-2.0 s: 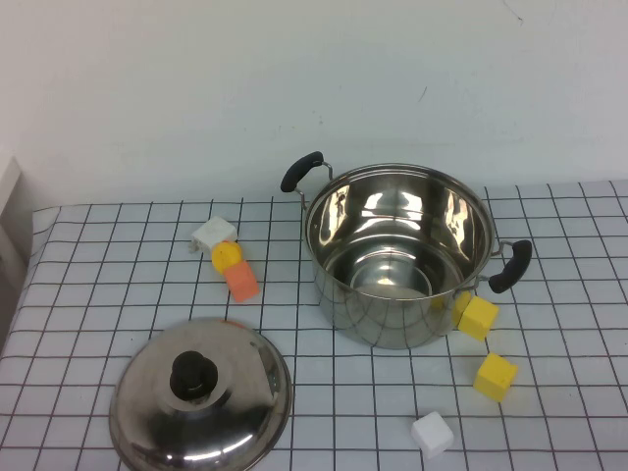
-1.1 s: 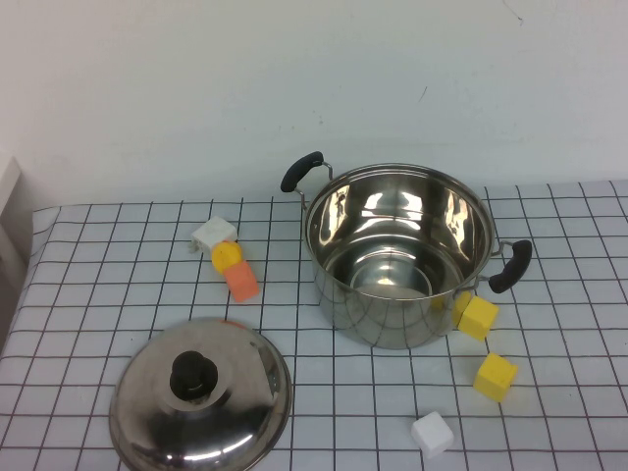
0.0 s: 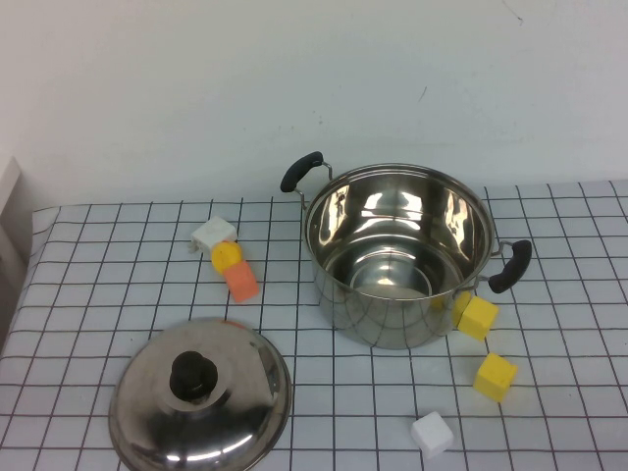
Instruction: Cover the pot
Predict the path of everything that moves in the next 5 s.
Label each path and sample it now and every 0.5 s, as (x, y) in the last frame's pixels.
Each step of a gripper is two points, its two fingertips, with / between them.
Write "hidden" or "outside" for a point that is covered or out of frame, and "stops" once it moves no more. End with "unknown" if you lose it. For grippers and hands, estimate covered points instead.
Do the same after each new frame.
steel pot lid with black knob: (201, 396) (201, 396) (201, 396) (201, 396) (201, 396) (203, 395) (210, 362) (224, 282) (326, 239) (378, 222) (389, 222)
black robot gripper: outside outside (37, 223)/(51, 236) (149, 289)/(153, 337) (200, 344)/(200, 397) (204, 365)/(205, 403) (210, 324)/(217, 360) (229, 232)/(242, 274) (340, 189)/(356, 229) (394, 174)/(406, 209) (404, 175)/(415, 210)

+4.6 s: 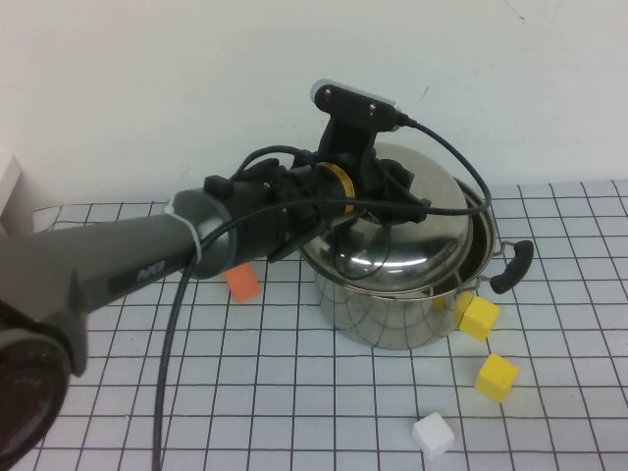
steel pot lid with black knob: (385, 219) (390, 223) (394, 226) stops
black robot gripper: (400, 172)/(412, 206) (405, 176)/(415, 211) (410, 181)/(418, 215) (387, 154)/(402, 192) (321, 80)/(359, 126) (238, 121)/(278, 164) (145, 239)/(171, 269) (52, 356)/(65, 375) outside outside outside

